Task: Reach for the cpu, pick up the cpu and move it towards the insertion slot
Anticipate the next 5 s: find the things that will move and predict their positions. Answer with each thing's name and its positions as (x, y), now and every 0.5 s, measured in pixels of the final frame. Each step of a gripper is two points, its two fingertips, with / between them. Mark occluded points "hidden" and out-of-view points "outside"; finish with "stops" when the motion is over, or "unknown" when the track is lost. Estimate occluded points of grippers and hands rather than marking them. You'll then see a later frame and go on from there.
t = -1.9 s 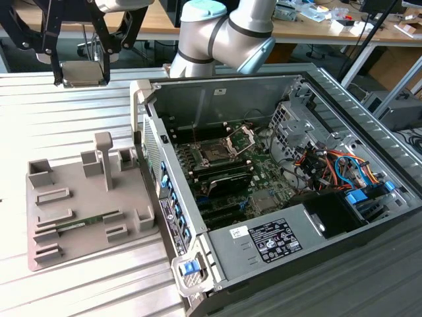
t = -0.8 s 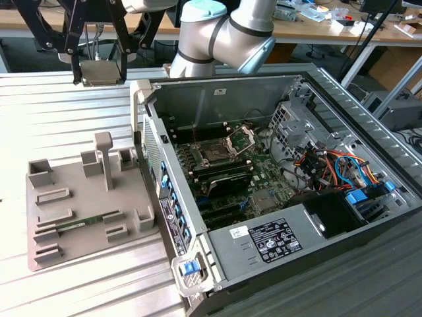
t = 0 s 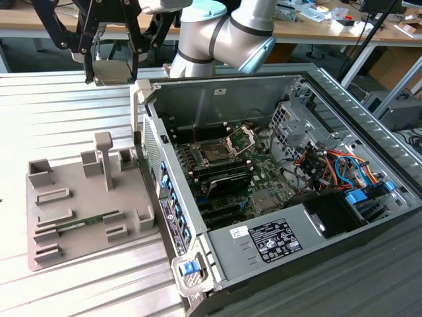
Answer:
square silver CPU chip: (111, 72) (117, 72) (125, 71) (131, 71) (139, 71) (150, 71) (161, 70) (167, 70) (171, 70) (175, 70) (179, 69)
gripper: (128, 75)/(91, 77) (135, 75)/(99, 77) (142, 74)/(106, 76) (147, 74)/(112, 76) (152, 74)/(117, 76) (156, 74)/(122, 75) (175, 73)/(143, 74) (180, 73)/(149, 74) (183, 72)/(152, 74) (187, 72)/(156, 74) (191, 72)/(160, 74)

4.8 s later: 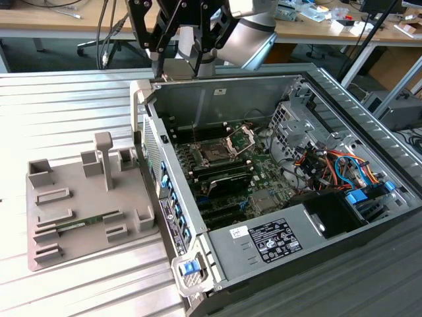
square silver CPU chip: (177, 69) (182, 69) (186, 69) (190, 69) (195, 69) (199, 69) (203, 69) (206, 69) (210, 68) (214, 68) (218, 68)
gripper: (189, 72)/(158, 74) (193, 72)/(163, 73) (198, 72)/(168, 73) (201, 72)/(172, 73) (205, 71)/(176, 73) (209, 71)/(181, 73) (213, 71)/(185, 72) (216, 71)/(188, 72) (219, 71)/(192, 72) (223, 71)/(196, 72) (227, 70)/(200, 72)

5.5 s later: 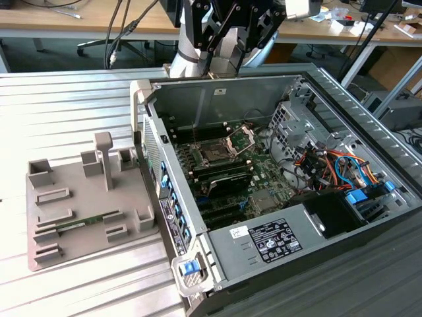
square silver CPU chip: (222, 68) (225, 68) (228, 67) (231, 67) (235, 67) (238, 67) (241, 67) (245, 67) (250, 67) (254, 67) (257, 67)
gripper: (230, 70)/(204, 71) (233, 70)/(207, 71) (237, 70)/(211, 71) (240, 70)/(214, 71) (243, 70)/(218, 71) (246, 70)/(222, 71) (250, 69)/(226, 70) (252, 69)/(228, 70) (256, 69)/(233, 70) (260, 69)/(237, 70) (263, 69)/(240, 70)

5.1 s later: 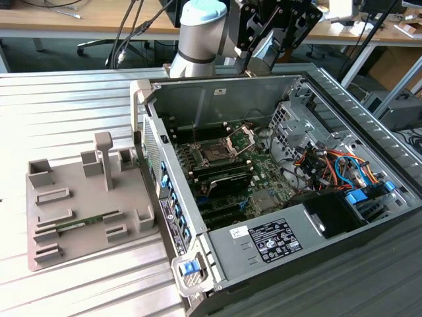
square silver CPU chip: (257, 67) (260, 66) (262, 66) (265, 66) (267, 66) (270, 66) (272, 66) (275, 66) (277, 65) (280, 65) (283, 65)
gripper: (263, 69)/(240, 70) (266, 69)/(243, 70) (268, 69)/(245, 70) (270, 68)/(248, 69) (273, 68)/(251, 69) (276, 68)/(254, 69) (278, 68)/(256, 69) (280, 68)/(259, 69) (283, 68)/(261, 69) (285, 68)/(264, 69) (288, 68)/(267, 69)

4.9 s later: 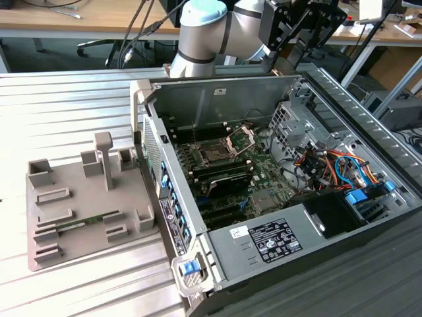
square silver CPU chip: (282, 65) (285, 65) (288, 65) (291, 65) (294, 65) (297, 65) (300, 65) (302, 65) (305, 65) (307, 65) (309, 64)
gripper: (287, 68)/(266, 69) (290, 68)/(269, 68) (293, 67)/(272, 68) (295, 67)/(275, 68) (298, 67)/(278, 68) (301, 67)/(281, 68) (304, 67)/(284, 68) (306, 67)/(287, 68) (309, 67)/(290, 68) (311, 67)/(292, 67) (313, 66)/(295, 67)

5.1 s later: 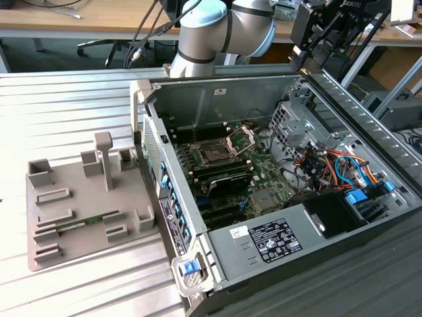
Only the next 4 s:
square silver CPU chip: (310, 64) (312, 64) (314, 64) (316, 64) (319, 64) (322, 64) (324, 64) (327, 63) (329, 63)
gripper: (314, 66)/(295, 67) (316, 66)/(297, 67) (318, 66)/(299, 67) (320, 66)/(302, 67) (323, 66)/(305, 67) (325, 66)/(308, 67) (328, 66)/(310, 67) (330, 66)/(313, 66) (332, 66)/(315, 66)

